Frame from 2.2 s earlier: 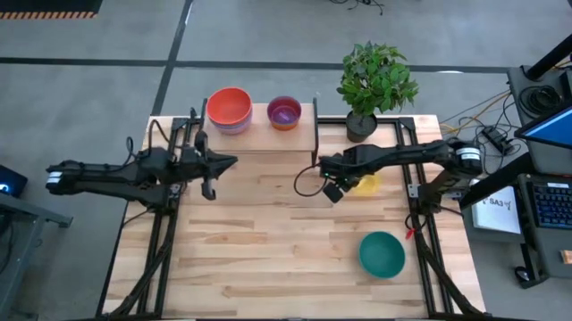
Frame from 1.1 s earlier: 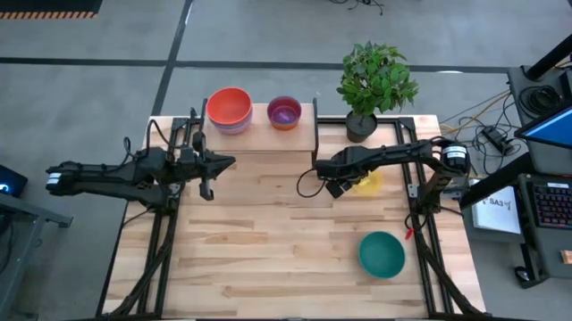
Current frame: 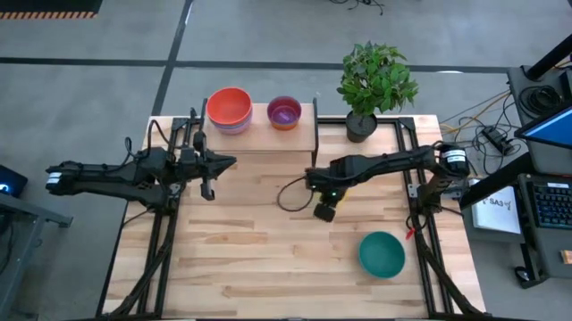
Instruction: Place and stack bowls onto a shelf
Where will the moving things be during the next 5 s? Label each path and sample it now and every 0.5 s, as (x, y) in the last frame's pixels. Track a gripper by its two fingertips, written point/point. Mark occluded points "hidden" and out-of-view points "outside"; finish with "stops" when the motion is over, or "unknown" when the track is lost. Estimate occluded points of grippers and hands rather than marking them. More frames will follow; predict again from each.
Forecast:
yellow translucent bowl: (333, 187) (281, 143) (283, 107) (281, 106) (282, 106) stops
robot's right gripper: (325, 203)/(325, 203) (283, 162)/(283, 162) (284, 125)/(284, 125) (276, 123)/(276, 123) (282, 123)/(282, 123) (284, 121)/(284, 119) (283, 120)/(284, 114) (272, 119)/(272, 119) (276, 168)/(276, 168) (299, 210)/(299, 210) (323, 231)/(324, 230)

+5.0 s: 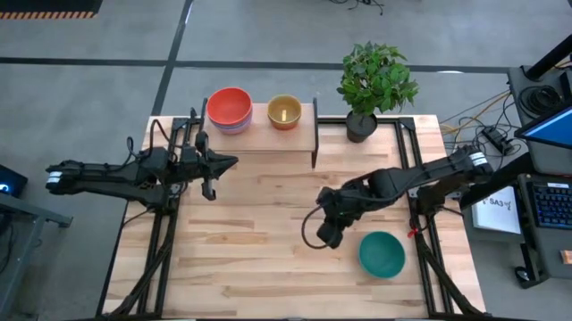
teal bowl: (382, 254) (382, 254) (382, 254) (373, 244) (352, 245) (324, 256) (302, 263) (303, 259) (306, 245) (305, 206) (274, 160)
robot's left gripper: (238, 158)/(238, 158) (236, 157)/(236, 157) (236, 157)/(236, 157) (237, 157)/(237, 157) (247, 186)/(247, 186) (277, 214)/(272, 225) (292, 254)/(282, 263) (283, 267)/(282, 268) (286, 263)/(286, 263) (294, 225)/(294, 225) (274, 192)/(274, 192)
robot's right gripper: (323, 231)/(324, 230) (347, 247)/(355, 242) (354, 256)/(362, 251) (359, 257)/(360, 256) (328, 269)/(328, 269) (321, 284)/(321, 284) (317, 288)/(317, 288) (313, 283)/(313, 283) (314, 277)/(312, 268) (330, 241)/(326, 228) (352, 229)/(347, 216)

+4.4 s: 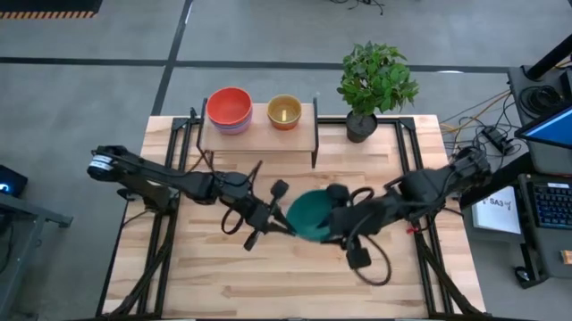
teal bowl: (311, 215) (280, 169) (252, 127) (231, 95) (228, 101) stops
robot's left gripper: (294, 235)/(294, 235) (277, 194)/(277, 194) (256, 146)/(256, 146) (239, 109)/(239, 109) (239, 108)/(240, 110) (239, 100)/(242, 105) (247, 107)/(249, 110) (249, 125)/(250, 128) (215, 112)/(217, 113) (222, 108)/(224, 109) (239, 123)/(240, 125)
robot's right gripper: (327, 247)/(323, 235) (349, 229)/(344, 216) (357, 228)/(351, 216) (362, 223)/(358, 214) (361, 225)/(357, 216) (357, 229)/(353, 219) (351, 232)/(348, 224) (345, 239)/(342, 231) (339, 218)/(337, 214) stops

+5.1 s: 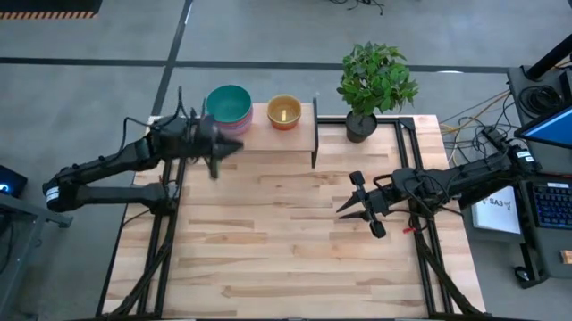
robot's left gripper: (244, 142)/(244, 144) (238, 179)/(238, 181) (227, 187)/(226, 189) (224, 189)/(223, 192) (224, 190)/(223, 192) (225, 191)/(224, 193) (225, 186)/(225, 188) stops
robot's right gripper: (338, 217)/(337, 213) (337, 200)/(335, 196) (344, 192)/(343, 188) (350, 184)/(349, 180) (354, 177)/(354, 173) (359, 173)/(358, 169) (365, 176)/(364, 172) (373, 175)/(372, 171) (371, 166)/(371, 164) (368, 161)/(368, 159) (368, 177)/(367, 175)

